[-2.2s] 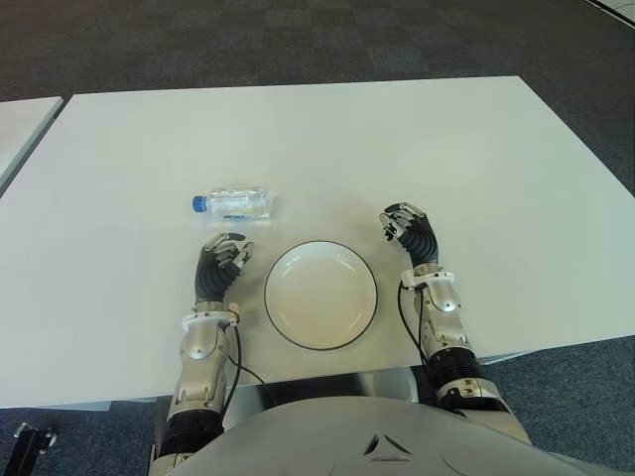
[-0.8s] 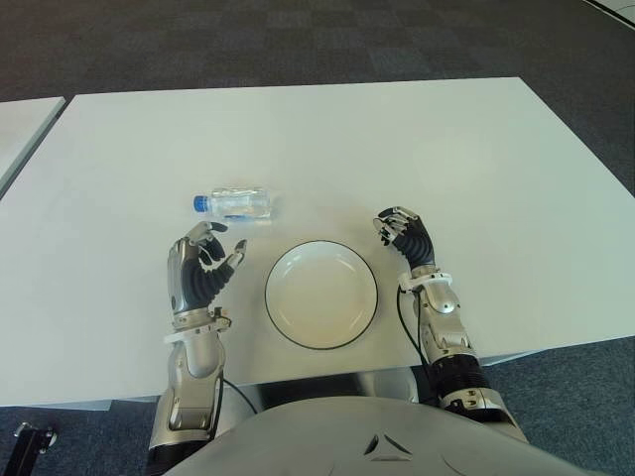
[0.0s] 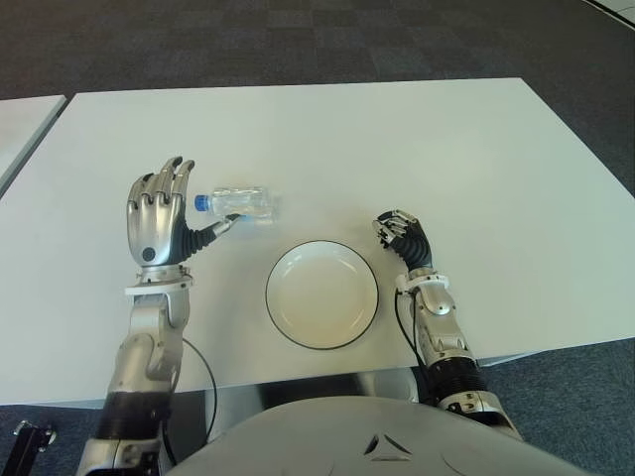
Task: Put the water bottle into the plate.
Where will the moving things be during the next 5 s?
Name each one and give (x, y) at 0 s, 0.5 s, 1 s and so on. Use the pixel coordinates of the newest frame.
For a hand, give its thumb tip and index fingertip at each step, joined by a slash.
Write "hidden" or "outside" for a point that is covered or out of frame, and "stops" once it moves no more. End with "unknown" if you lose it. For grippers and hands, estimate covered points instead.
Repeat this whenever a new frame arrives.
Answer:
clear water bottle with blue cap: (234, 203) (234, 203) (235, 202) (236, 200) (239, 199) (245, 197) (248, 197) (244, 198) (241, 197) stops
left robot hand: (239, 215)/(192, 162) (242, 196)/(197, 150) (250, 202)/(213, 159) (257, 208)/(228, 169) (265, 211)/(240, 174) (268, 212)/(247, 172) (268, 214)/(248, 176) (266, 214)/(244, 183) (262, 212)/(238, 183) (260, 209)/(234, 183) (258, 206)/(231, 183)

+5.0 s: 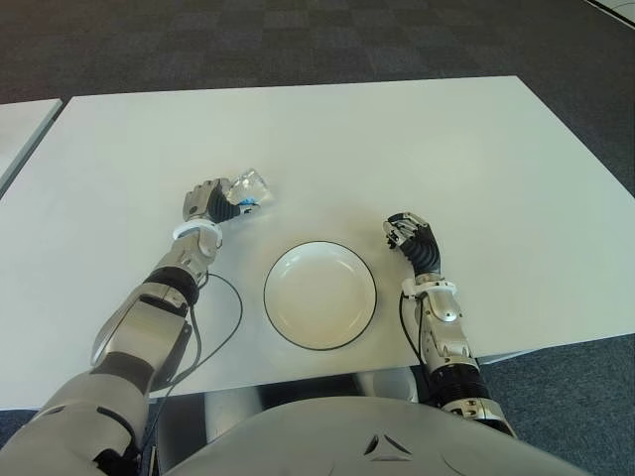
clear water bottle with blue cap: (237, 193) (240, 196) (246, 185) (258, 181) (281, 196) (303, 228) (321, 265) (326, 276) (326, 273) (326, 281) (325, 283)
left robot hand: (258, 206)/(231, 183) (261, 209)/(233, 184) (269, 203)/(238, 170) (282, 204)/(248, 161) (308, 223)/(281, 172) (328, 256)/(310, 202) (339, 292)/(329, 239) (342, 302)/(335, 250) (341, 298)/(336, 248) (339, 306)/(341, 254) (340, 312)/(350, 251)

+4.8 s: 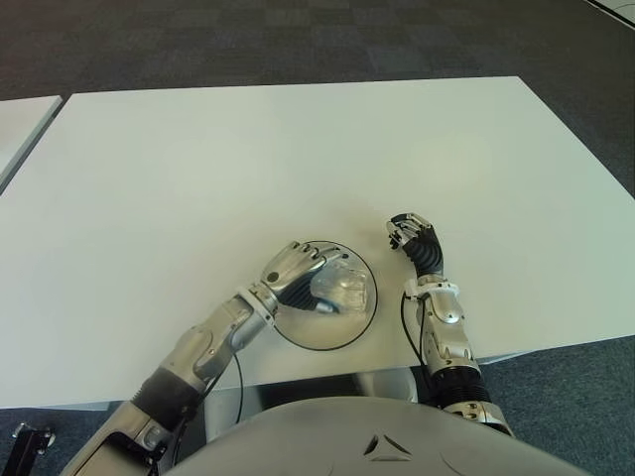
clear water bottle with blue cap: (323, 284) (326, 283) (319, 294) stops
left robot hand: (338, 311)/(347, 256) (343, 312)/(354, 245) (348, 305)/(354, 236) (353, 302)/(355, 230) (353, 294)/(348, 217) (315, 258)/(289, 187) (279, 239)/(244, 175) (266, 234)/(230, 195) (260, 239)/(242, 228) (261, 237)/(246, 230) (266, 235)/(254, 226)

